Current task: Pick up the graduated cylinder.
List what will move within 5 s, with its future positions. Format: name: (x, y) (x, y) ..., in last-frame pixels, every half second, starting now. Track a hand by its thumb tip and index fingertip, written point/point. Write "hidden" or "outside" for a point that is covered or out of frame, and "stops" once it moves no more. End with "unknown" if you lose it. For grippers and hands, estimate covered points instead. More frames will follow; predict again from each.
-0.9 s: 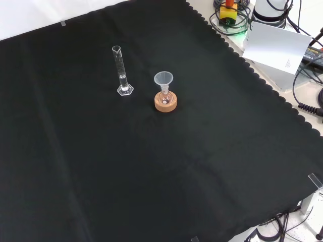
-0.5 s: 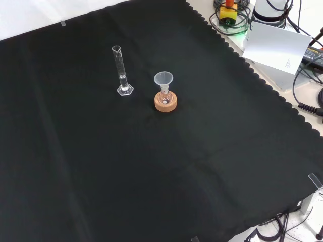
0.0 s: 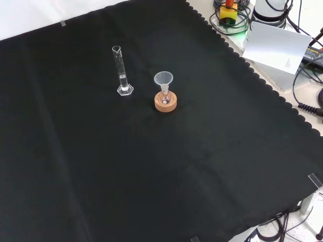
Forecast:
white and black five-fingered robot hand: outside outside outside outside outside outside outside (124, 44)/(92, 41) (128, 53)/(96, 52) (131, 62)/(100, 61) (132, 67)/(103, 66)

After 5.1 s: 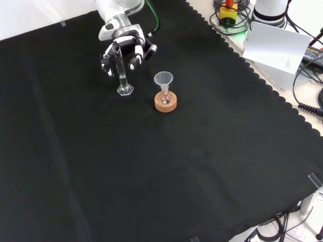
clear glass graduated cylinder: (121, 72) (121, 72) (121, 72) (121, 72) (121, 72) (122, 71) (121, 71) (121, 70) (121, 67) (121, 63) (120, 58)
white and black five-fingered robot hand: (132, 68)/(103, 67) (131, 73)/(105, 72) (130, 73)/(107, 72) (129, 73)/(109, 72) (128, 73)/(110, 73) (128, 74)/(111, 73) (127, 74)/(112, 73) (126, 73)/(112, 73) (127, 71)/(113, 70) (127, 69)/(112, 67) (127, 66)/(112, 63)

